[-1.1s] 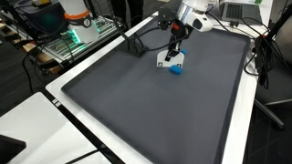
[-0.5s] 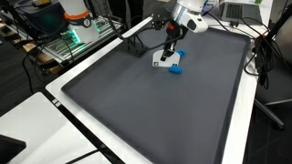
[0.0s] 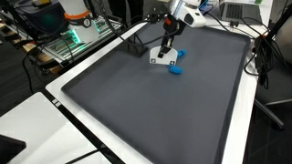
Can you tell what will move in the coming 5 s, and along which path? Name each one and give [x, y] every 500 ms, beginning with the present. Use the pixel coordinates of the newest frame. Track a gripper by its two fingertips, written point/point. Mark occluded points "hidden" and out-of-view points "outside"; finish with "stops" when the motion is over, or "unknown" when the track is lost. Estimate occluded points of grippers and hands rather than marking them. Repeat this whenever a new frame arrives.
white dough scraper: [163, 56] [160, 46] [151, 33] [148, 31] [145, 32] [143, 34] [141, 37] [139, 41] [140, 41] stops
gripper: [160, 57]/[160, 57] [157, 48]/[157, 48] [147, 32]/[147, 32] [144, 27]/[145, 27] [143, 26]/[144, 26] [142, 29]/[143, 29] [142, 32]/[142, 32] [141, 36]/[141, 36] [142, 36]/[142, 36] [142, 38]/[143, 38] [142, 39]/[142, 39]

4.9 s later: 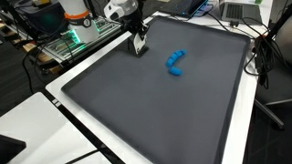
gripper: [142, 39]/[142, 39] [143, 40]/[143, 40] [143, 42]/[143, 42] [143, 43]/[144, 43] [143, 43]/[144, 43] [143, 43]/[144, 43] [140, 43]/[146, 44] [135, 42]/[148, 44] [132, 41]/[147, 44] [128, 35]/[143, 38] [126, 26]/[145, 27]

